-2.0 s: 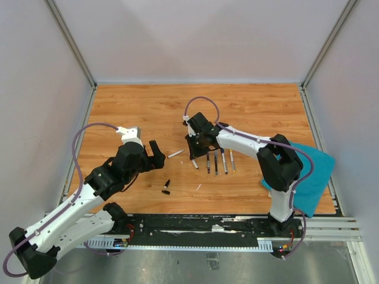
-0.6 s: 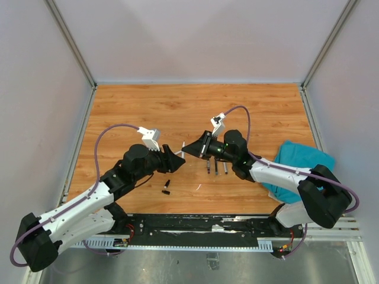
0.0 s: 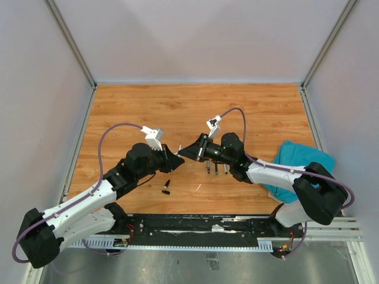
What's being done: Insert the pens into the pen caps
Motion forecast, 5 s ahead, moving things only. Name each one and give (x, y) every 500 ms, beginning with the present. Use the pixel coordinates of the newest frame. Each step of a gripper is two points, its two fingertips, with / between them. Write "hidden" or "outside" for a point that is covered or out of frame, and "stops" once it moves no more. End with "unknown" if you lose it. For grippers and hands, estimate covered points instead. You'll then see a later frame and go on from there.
white pen: (179, 151) (174, 150) (159, 141) (134, 139) (129, 141) (127, 141) stops
robot's left gripper: (183, 160)/(183, 160) (178, 158)/(179, 158) (163, 148)/(164, 148) (138, 145)/(139, 145) (135, 147)/(136, 147) (133, 147)/(133, 147) stops
robot's right gripper: (179, 153)/(179, 153) (186, 153)/(191, 152) (195, 174)/(204, 169) (174, 192)/(181, 183) (169, 197)/(175, 188) (168, 197)/(172, 188) (165, 200)/(168, 191) (165, 196)/(167, 193) (179, 201)/(180, 198) (197, 196)/(197, 193) (194, 198)/(197, 187)

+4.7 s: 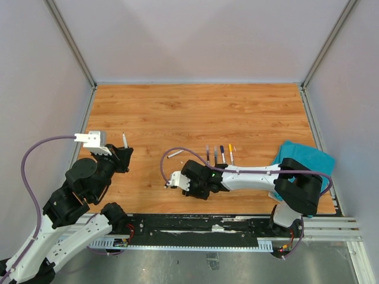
robot's right gripper: (197, 197)/(197, 193) (193, 194)/(198, 183) (193, 184)/(207, 181) (192, 180)/(207, 183) (189, 187)/(204, 189) (189, 192)/(203, 194) (191, 193)/(200, 194) (194, 192)/(201, 193) (194, 182)/(200, 180) (188, 193)/(190, 186) (189, 201)/(188, 194)

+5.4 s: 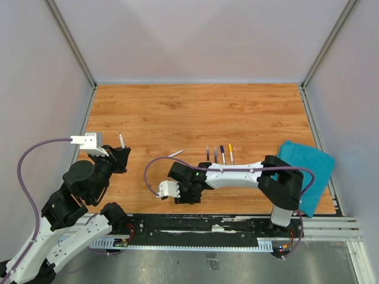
white pen: (122, 142) (122, 142) (122, 142) (122, 142) (122, 142) (122, 142) (122, 142) (122, 142) (122, 142) (121, 142) (131, 142)
robot's right gripper: (191, 203)/(189, 196) (190, 205)/(188, 195) (180, 198)/(180, 181) (181, 181)/(194, 172) (186, 186)/(199, 181) (188, 191)/(202, 187) (188, 196)/(199, 193) (189, 197)/(195, 195) (188, 196)/(191, 195) (187, 191)/(189, 190) (192, 184)/(194, 182)

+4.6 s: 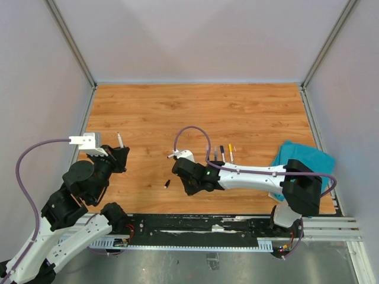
white pen: (121, 142) (133, 142) (144, 142) (156, 141) (182, 154) (197, 159) (201, 161) stops
black pen cap: hidden hidden hidden hidden (220, 146) (218, 144) (212, 144) (206, 147) (205, 149) (204, 151) (203, 152)
robot's left gripper: (127, 147)/(128, 147) (130, 144)/(130, 144) (146, 144)/(146, 144) (161, 148)/(161, 148) (188, 164)/(189, 164) (202, 166)/(202, 167) stops
robot's right gripper: (187, 190)/(189, 189) (193, 183)/(195, 181) (204, 169)/(206, 168) (209, 159)/(211, 159) (216, 150)/(217, 150) (222, 139)/(224, 139) (211, 138)/(212, 137) (208, 141)/(208, 140) (207, 143)/(207, 142) (204, 146)/(204, 145) (203, 147)/(204, 146)

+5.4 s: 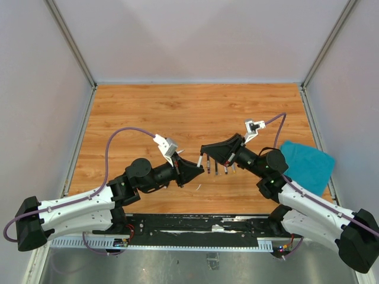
robot's right gripper: (202, 148)/(202, 147) (201, 149)/(202, 148) (202, 155)/(202, 154) (200, 158)/(201, 157) (199, 165)/(207, 154) (218, 168)/(232, 158) (227, 171)/(243, 162) (227, 174)/(244, 166) (228, 174)/(245, 168) stops

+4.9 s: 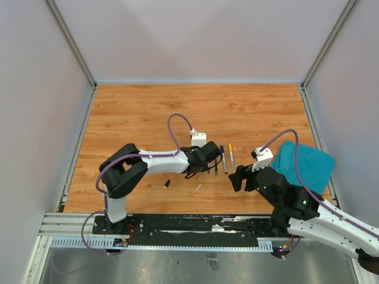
white pen: hidden hidden hidden hidden hidden (175, 154) hidden hidden (176, 156) (178, 160) (184, 164)
robot's left gripper: (199, 165)/(202, 165) (200, 165)/(202, 165) (200, 165)/(204, 165) (198, 158)/(203, 158) (175, 148)/(185, 151) (170, 147)/(180, 151) (168, 150)/(177, 154) (172, 153)/(177, 155) (175, 154)/(176, 154) (181, 160)/(182, 160) (188, 166)/(189, 166)
robot's right gripper: (230, 175)/(246, 169) (230, 175)/(246, 170) (230, 175)/(246, 170) (230, 175)/(246, 170) (229, 177)/(245, 171) (228, 181)/(244, 175) (226, 182)/(243, 176) (224, 184)/(240, 177) (224, 185)/(240, 177) (219, 176)/(235, 171) (204, 165)/(216, 164)

